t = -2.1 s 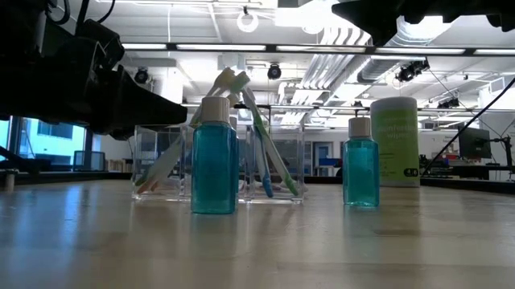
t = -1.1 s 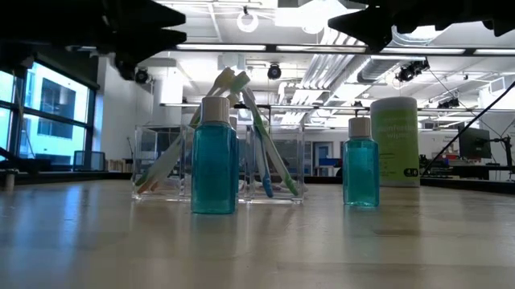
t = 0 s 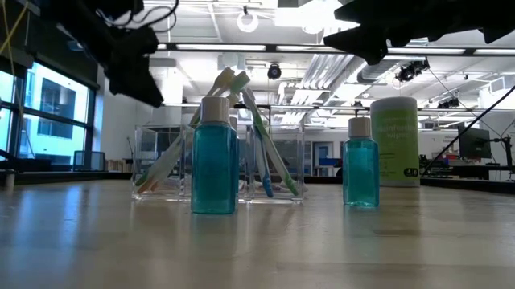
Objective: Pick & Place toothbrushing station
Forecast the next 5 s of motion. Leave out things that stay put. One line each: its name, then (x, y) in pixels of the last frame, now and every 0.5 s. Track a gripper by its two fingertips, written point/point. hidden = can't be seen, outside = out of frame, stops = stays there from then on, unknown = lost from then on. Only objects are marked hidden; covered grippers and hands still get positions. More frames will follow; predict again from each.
white and purple toothbrush: (169, 184) (169, 184) (169, 184) (169, 184) (168, 180) (167, 171) (190, 87) hidden hidden hidden hidden
robot's left gripper: (158, 104)/(161, 100) (138, 135)/(145, 133) (141, 167)/(149, 168) (136, 180)/(144, 182) (136, 182)/(136, 182) (142, 167)/(143, 167) (158, 100)/(158, 100) outside outside outside outside
robot's right gripper: (332, 17)/(324, 41) (334, 27)/(325, 48) (334, 28)/(325, 49) (334, 30)/(325, 50) (329, 47)/(320, 65) (327, 41)/(319, 60) (324, 29)/(317, 50) outside/(316, 17) outside/(325, 3) outside/(337, 1) outside/(329, 8)

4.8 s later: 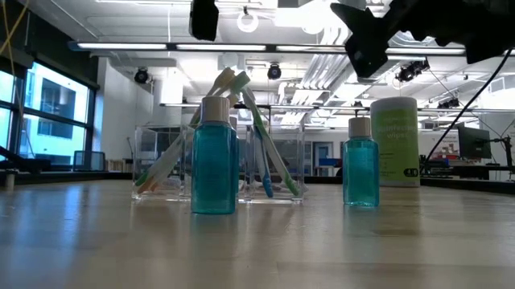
white and purple toothbrush: hidden (399, 8) (394, 10) (381, 24) (365, 32) (335, 18) (299, 31) (273, 73) (274, 98) (272, 121) (271, 140)
robot's right gripper: outside/(332, 10) outside/(324, 12) outside outside outside outside outside (262, 56)/(262, 56) (265, 75)/(265, 76) (264, 96)/(264, 99) (264, 95)/(265, 103)

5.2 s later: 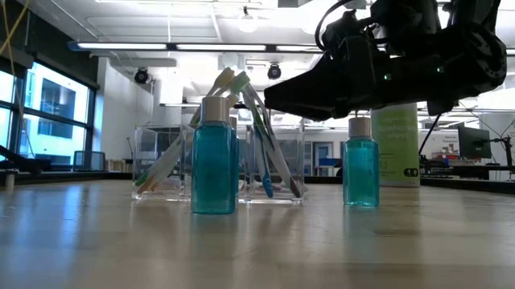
robot's left gripper: outside outside outside outside/(155, 7) (144, 4)/(159, 11) (178, 74)/(185, 75) (175, 121)/(174, 111) (173, 140)/(171, 131) (174, 138)/(170, 128) (174, 137)/(167, 125) (174, 136)/(167, 124)
robot's right gripper: (264, 95)/(265, 103) (274, 70)/(277, 78) (296, 56)/(296, 67) (296, 51)/(296, 63) (295, 48)/(295, 63) (296, 47)/(295, 63) (305, 51)/(303, 65) (371, 50)/(355, 69) (356, 120)/(348, 125) (354, 128)/(347, 135) (350, 144)/(343, 148)

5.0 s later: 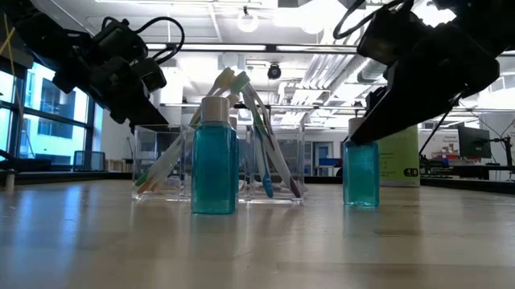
small blue mouthwash bottle: (360, 163) (360, 163) (326, 60) (272, 43) (242, 70) (244, 91) (241, 119) (236, 149) (235, 156) stops
robot's left gripper: (174, 136)/(167, 124) (174, 137)/(167, 124) (174, 137)/(168, 123) (174, 135)/(167, 122) (179, 131)/(173, 118) (179, 130)/(172, 118) (180, 129)/(173, 117) (180, 130)/(173, 117) (179, 130)/(173, 116) (161, 155)/(162, 150) (155, 161)/(158, 163)
robot's right gripper: (350, 144)/(343, 148) (348, 146)/(345, 147) (330, 42)/(326, 48) (265, 18)/(263, 25) (237, 60)/(238, 64) (235, 73)/(237, 76) (232, 104)/(233, 107) (223, 91)/(231, 101) (233, 1)/(234, 24) (286, 46)/(283, 56) (288, 54)/(285, 62)

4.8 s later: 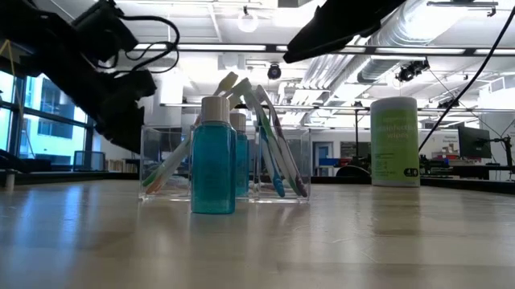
white and dark red toothbrush: (216, 185) (217, 185) (218, 185) (218, 185) (205, 163) (185, 76) (177, 2) hidden hidden hidden (151, 41)
robot's left gripper: (156, 154)/(159, 152) (161, 177)/(166, 183) (168, 194)/(176, 201) (165, 207)/(167, 209) (167, 183)/(167, 183) (165, 81)/(165, 81) outside outside outside outside (117, 18)/(117, 19)
robot's right gripper: (288, 53)/(285, 61) (289, 53)/(286, 61) (288, 51)/(285, 60) (288, 51)/(285, 60) (288, 51)/(285, 60) (287, 52)/(285, 60) (282, 44)/(281, 54) (278, 37)/(277, 49) (279, 36)/(278, 50) (270, 21)/(271, 39) (258, 13)/(263, 32)

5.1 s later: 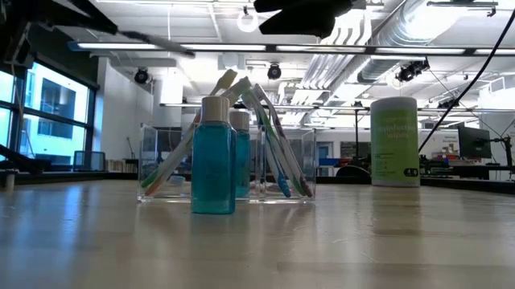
white and dark red toothbrush: (151, 41) (163, 91) (175, 136) (141, 185) stops
robot's left gripper: (119, 27)/(119, 27) (131, 60)/(131, 61) (139, 89)/(138, 89) (150, 75)/(149, 76) (165, 50)/(165, 50) (145, 55)/(145, 55) (148, 46)/(148, 45) (142, 64)/(140, 52) (133, 91)/(130, 79) (124, 141)/(111, 139) (119, 164)/(109, 167)
robot's right gripper: (255, 10)/(261, 30) (252, 8)/(259, 30) (251, 5)/(259, 29) (250, 7)/(259, 31) (251, 6)/(259, 30) outside/(260, 22) (258, 6)/(262, 26) (259, 6)/(262, 26) (260, 10)/(263, 29) (262, 13)/(264, 31) (267, 15)/(266, 35)

